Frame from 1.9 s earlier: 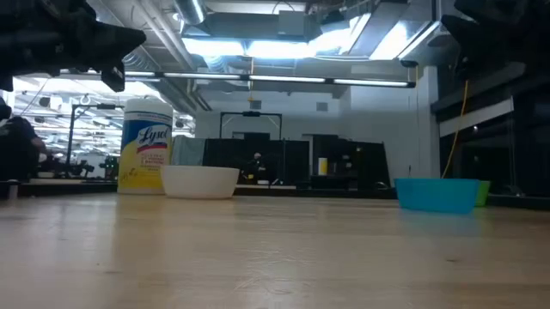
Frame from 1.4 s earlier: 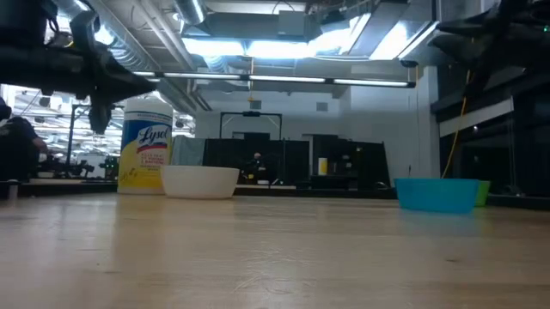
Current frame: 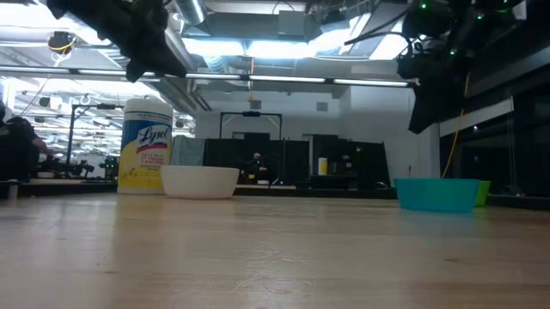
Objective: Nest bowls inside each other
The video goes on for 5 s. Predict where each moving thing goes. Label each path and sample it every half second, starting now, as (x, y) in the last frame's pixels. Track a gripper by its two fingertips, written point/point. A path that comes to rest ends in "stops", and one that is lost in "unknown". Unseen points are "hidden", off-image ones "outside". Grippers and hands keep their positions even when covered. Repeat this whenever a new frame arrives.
blue bowl: (437, 195) (437, 195) (437, 195) (437, 195) (437, 195) (437, 195) (437, 195) (437, 195) (429, 195) (388, 178) (292, 115)
robot's left gripper: (186, 76)/(187, 75) (193, 92)/(193, 91) (197, 92)/(197, 92) (198, 89)/(198, 88) (199, 88)/(199, 86) (198, 88)/(199, 86) (198, 88)/(199, 86) (198, 89)/(198, 86) (198, 89)/(198, 87) (197, 90)/(197, 88) (206, 74)/(206, 74)
robot's right gripper: (410, 131)/(414, 133) (389, 155)/(394, 160) (377, 160)/(384, 168) (378, 127)/(388, 139) (404, 150)/(416, 157) (389, 169)/(401, 176) (397, 156)/(409, 162) (401, 167)/(414, 173) (386, 183)/(399, 188) (367, 187)/(368, 187) (268, 65)/(268, 66)

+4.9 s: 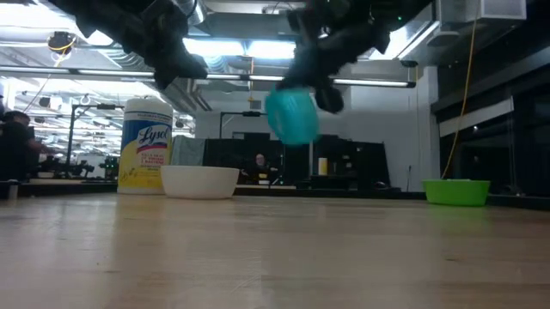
robot's left gripper: (207, 76)/(207, 75) (202, 44)/(202, 44) outside outside outside outside outside outside outside outside outside
robot's right gripper: (277, 88)/(277, 88) outside outside outside outside outside outside outside outside outside outside

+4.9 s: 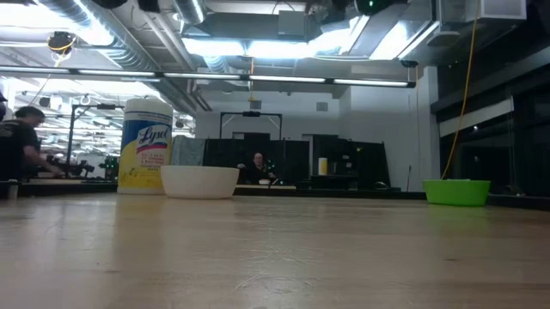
blue bowl: hidden (187, 123) (190, 138) (195, 156) (199, 175) hidden hidden hidden hidden hidden hidden
robot's left gripper: outside (203, 107)/(203, 107) (208, 145)/(208, 145) (210, 161)/(210, 161) (211, 160)/(212, 159) (249, 76)/(253, 71) outside outside outside outside (177, 24)/(182, 25)
robot's right gripper: outside (266, 1)/(262, 15) outside/(257, 8) outside/(253, 4) outside outside outside outside outside outside (412, 27)/(420, 27)

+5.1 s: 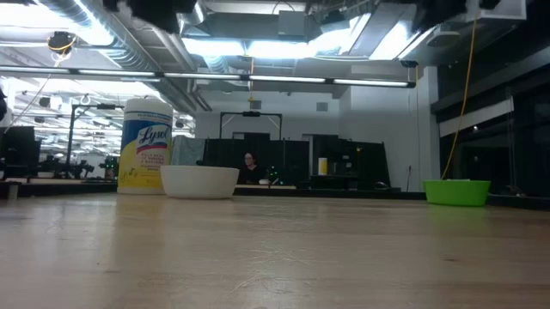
robot's left gripper: (174, 35)/(179, 35) (198, 78)/(206, 75) (265, 17)/(270, 7) outside (244, 26)/(248, 17) (245, 26)/(248, 17) (245, 27)/(248, 18) (244, 29)/(247, 20) (243, 35)/(246, 26) (244, 45)/(247, 37) (246, 41)/(249, 32)
robot's right gripper: (413, 36)/(421, 37) (419, 53)/(428, 58) outside outside (460, 42)/(467, 54) outside outside outside outside outside outside

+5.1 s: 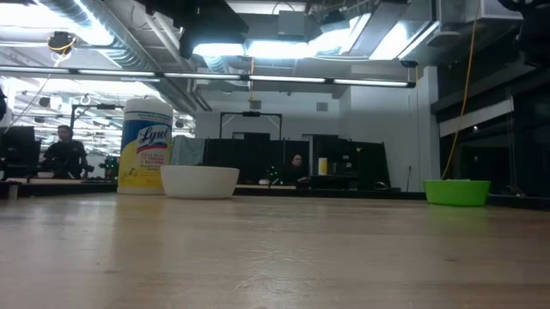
red bowl: hidden hidden hidden hidden (388, 95) (344, 53) (310, 36) (271, 42) hidden hidden hidden
robot's left gripper: (246, 41)/(249, 32) (243, 47)/(246, 39) (243, 50)/(246, 42) (242, 54)/(245, 47) (250, 33)/(250, 33) (230, 3)/(230, 3) outside (228, 1)/(228, 1) outside outside outside
robot's right gripper: outside outside outside outside (368, 77)/(368, 77) (335, 29)/(335, 30) (297, 35)/(297, 35) (260, 52)/(260, 52) outside outside outside

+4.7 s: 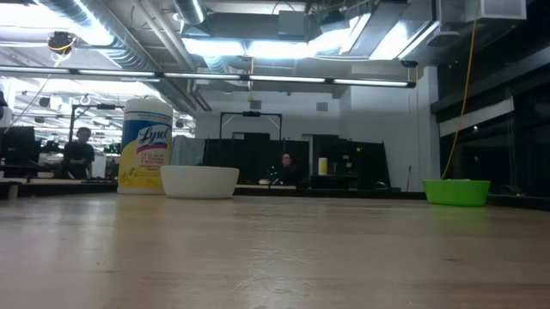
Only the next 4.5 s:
red bowl: hidden hidden hidden hidden hidden hidden hidden hidden (203, 147) (203, 161)
robot's left gripper: outside outside outside outside outside outside outside (203, 93)/(203, 93) (199, 143)/(199, 143) (204, 155)/(204, 155)
robot's right gripper: outside outside outside outside outside outside (294, 28)/(293, 43) (308, 70)/(310, 77) (304, 65)/(306, 74) (300, 63)/(303, 70)

